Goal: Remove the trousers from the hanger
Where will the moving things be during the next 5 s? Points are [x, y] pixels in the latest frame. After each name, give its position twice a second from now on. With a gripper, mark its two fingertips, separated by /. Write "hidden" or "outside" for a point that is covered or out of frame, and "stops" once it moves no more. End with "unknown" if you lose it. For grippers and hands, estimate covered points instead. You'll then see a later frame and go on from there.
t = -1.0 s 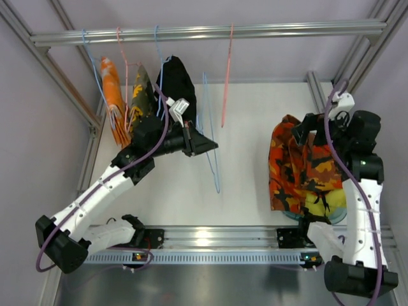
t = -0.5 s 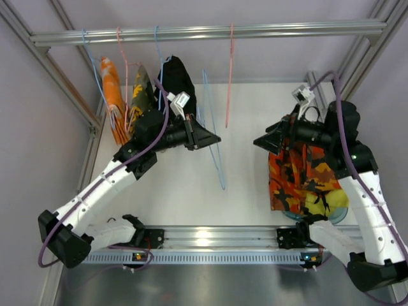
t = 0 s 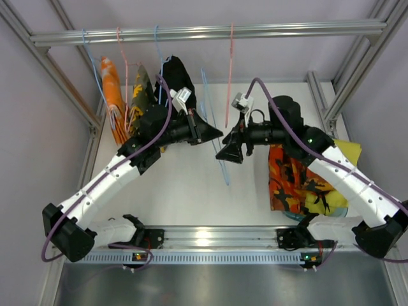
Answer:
empty blue wire hanger: [213, 126] [209, 118] [212, 134] [240, 143] [275, 133] [267, 100] [257, 73] [250, 73] [248, 72] stops
robot's left gripper: [221, 134]/[221, 134] [219, 130]/[219, 130] [204, 122]/[217, 128] [188, 104]/[204, 115] [189, 96]/[206, 106] [189, 94]/[206, 105] [188, 95]/[205, 107] [187, 100]/[203, 112] [185, 102]/[202, 114] stops
robot's right gripper: [216, 155]/[222, 143] [208, 155]/[208, 154] [214, 166]/[214, 166] [243, 189]/[243, 189] [261, 158]/[261, 158] [251, 118]/[251, 118] [242, 90]/[242, 90] [234, 91]/[234, 91] [227, 91]/[227, 91] stops

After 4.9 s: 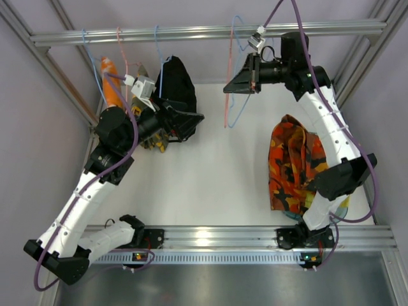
empty blue wire hanger: [245, 70] [246, 71] [242, 76] [250, 76] [254, 76] [257, 75] [255, 67] [244, 70] [242, 73] stops
robot's left gripper: [186, 104]/[202, 116] [186, 104]/[202, 116] [186, 104]/[203, 116] [186, 104]/[203, 116] [186, 104]/[203, 116] [186, 104]/[203, 116] [187, 105]/[203, 116] [187, 105]/[204, 116] [187, 105]/[203, 116] [182, 104]/[201, 115] [164, 124]/[186, 135]
robot's right gripper: [224, 89]/[224, 89] [224, 91]/[224, 92] [227, 91]/[227, 92] [235, 94]/[235, 95] [239, 98]/[240, 98] [244, 96]/[244, 96] [239, 86]/[239, 86] [229, 90]/[229, 90] [230, 93]/[230, 99] [253, 99]/[260, 107] [271, 135]/[287, 127]

